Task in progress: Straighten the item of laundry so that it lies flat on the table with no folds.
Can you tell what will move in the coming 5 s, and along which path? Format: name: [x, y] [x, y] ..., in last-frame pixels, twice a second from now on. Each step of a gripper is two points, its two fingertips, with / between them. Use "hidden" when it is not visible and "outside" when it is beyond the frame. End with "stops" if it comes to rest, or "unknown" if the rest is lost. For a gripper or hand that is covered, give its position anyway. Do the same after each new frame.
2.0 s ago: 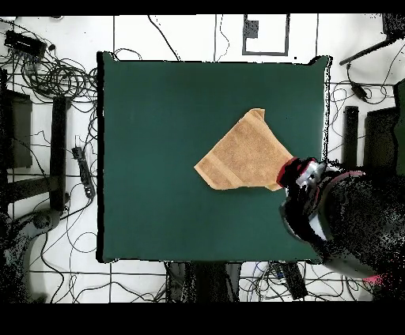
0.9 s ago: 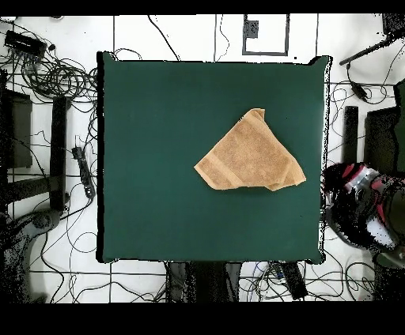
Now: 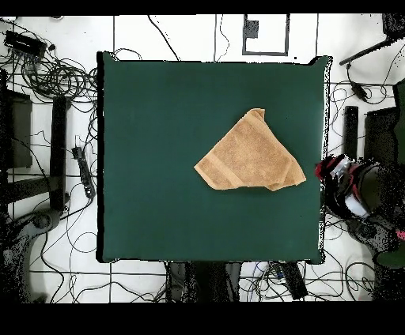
gripper: [327, 168]/[339, 179] [321, 174]/[332, 184] [319, 178]/[330, 188] [302, 176]/[312, 184] [286, 171]/[297, 179] [285, 168]/[296, 176] [278, 162]/[289, 169] [261, 151]/[272, 158] [242, 148]/[253, 155] [236, 146]/[247, 154] [240, 133]/[251, 142]

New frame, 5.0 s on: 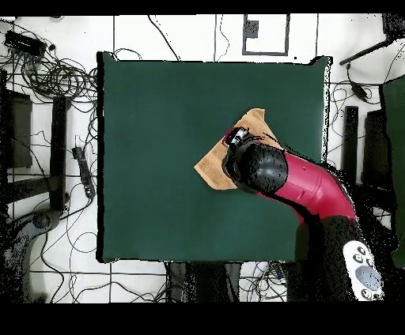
gripper: [240, 133]/[251, 142] [242, 126]/[250, 138] [249, 135]/[255, 147] [254, 146]/[260, 158] [257, 146]/[262, 158] [260, 144]/[265, 156] [257, 143]/[262, 155] [252, 139]/[257, 152] [255, 139]/[260, 152] [257, 139]/[261, 152] [258, 140]/[263, 153]

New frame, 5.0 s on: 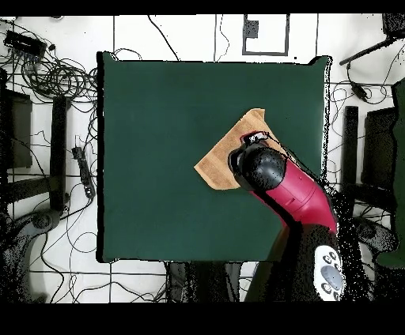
gripper: [258, 140]/[263, 153] [257, 140]/[262, 153] [268, 136]/[272, 149] [284, 140]/[287, 152] [271, 148]/[274, 160] [265, 152]/[268, 164] [261, 152]/[264, 164] [249, 159]/[253, 171] [264, 176]/[267, 189] [279, 185]/[281, 198] [268, 183]/[270, 195]

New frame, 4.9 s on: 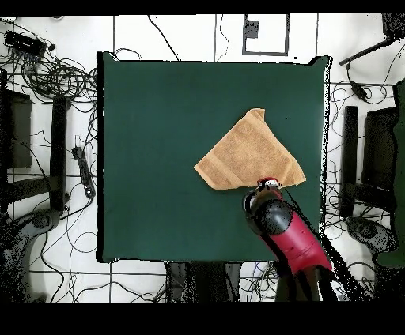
gripper: [270, 183]/[272, 196] [258, 180]/[261, 192] [260, 183]/[262, 195] [266, 188]/[268, 200] [260, 190]/[262, 202] [259, 189]/[261, 201] [260, 188]/[262, 200] [261, 187]/[264, 199] [263, 185]/[266, 197] [268, 175]/[271, 187] [274, 165]/[276, 177]

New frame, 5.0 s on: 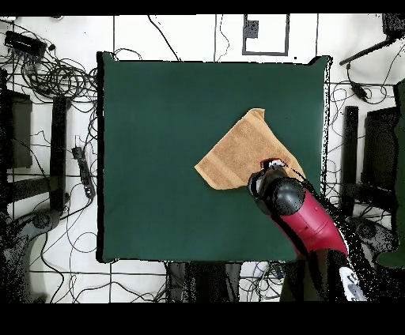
gripper: [274, 165]/[276, 177] [272, 163]/[274, 176] [270, 159]/[272, 172] [268, 158]/[271, 170] [270, 156]/[272, 168] [273, 158]/[275, 169] [270, 161]/[272, 173] [268, 161]/[271, 172] [264, 161]/[267, 173] [250, 173]/[254, 186] [249, 190]/[252, 202]

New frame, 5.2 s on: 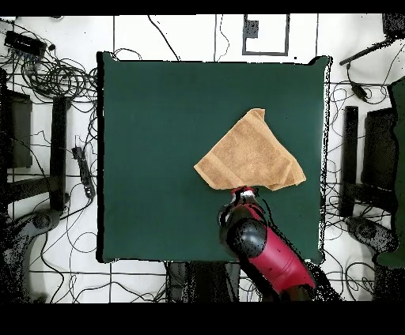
gripper: [248, 190]/[252, 202] [239, 191]/[242, 202] [223, 194]/[227, 206] [217, 194]/[221, 205] [212, 194]/[216, 205] [208, 194]/[213, 205] [206, 201]/[211, 211] [203, 205]/[207, 215] [205, 204]/[210, 215] [210, 197]/[215, 209] [216, 188]/[221, 200]

